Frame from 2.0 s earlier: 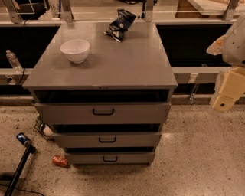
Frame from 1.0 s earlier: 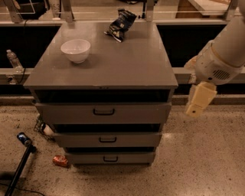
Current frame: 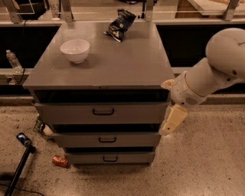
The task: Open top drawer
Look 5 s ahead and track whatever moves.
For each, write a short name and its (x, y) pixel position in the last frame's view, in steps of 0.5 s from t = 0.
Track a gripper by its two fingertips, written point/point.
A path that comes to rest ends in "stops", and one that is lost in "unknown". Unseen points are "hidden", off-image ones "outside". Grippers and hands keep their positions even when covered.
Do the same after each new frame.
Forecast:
grey drawer with black handle: (103, 107) (103, 107) (103, 107) (103, 107) (103, 107) (103, 107) (103, 107) (103, 107) (103, 108) (102, 112) (101, 120)
robot gripper with yellow fingers: (162, 85)/(162, 135) (161, 89)/(161, 138) (159, 92)/(160, 142) (156, 94)/(158, 142) (151, 96)/(152, 142) (145, 96)/(146, 140) (141, 95)/(141, 136) (139, 98)/(139, 132) (137, 100)/(136, 124) (140, 109)/(139, 122) (145, 126)/(145, 132)

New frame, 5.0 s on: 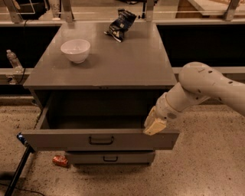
grey drawer with black handle: (101, 120) (102, 116) (102, 114) (102, 114) (102, 114) (102, 114) (102, 114) (102, 114) (102, 114) (102, 115) (101, 118)
robot gripper with yellow fingers: (145, 126)/(145, 132) (147, 124)/(147, 128) (147, 120)/(148, 122) (146, 114)/(148, 117) (145, 110)/(146, 112) (142, 109)/(143, 112) (139, 109)/(139, 111) (136, 109)/(137, 112) (135, 110)/(136, 112) (133, 113)/(134, 115) (137, 119)/(138, 122)

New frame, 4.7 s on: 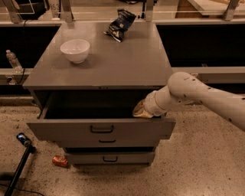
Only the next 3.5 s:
grey drawer with black handle: (102, 115) (101, 120) (100, 124) (100, 128) (99, 132) stops
robot gripper with yellow fingers: (133, 114)/(134, 116) (139, 122)/(140, 124) (143, 131)/(144, 133) (144, 139)/(145, 142) (142, 147)/(144, 150) (142, 143)/(143, 145) (143, 126)/(144, 129) (144, 114)/(145, 117)

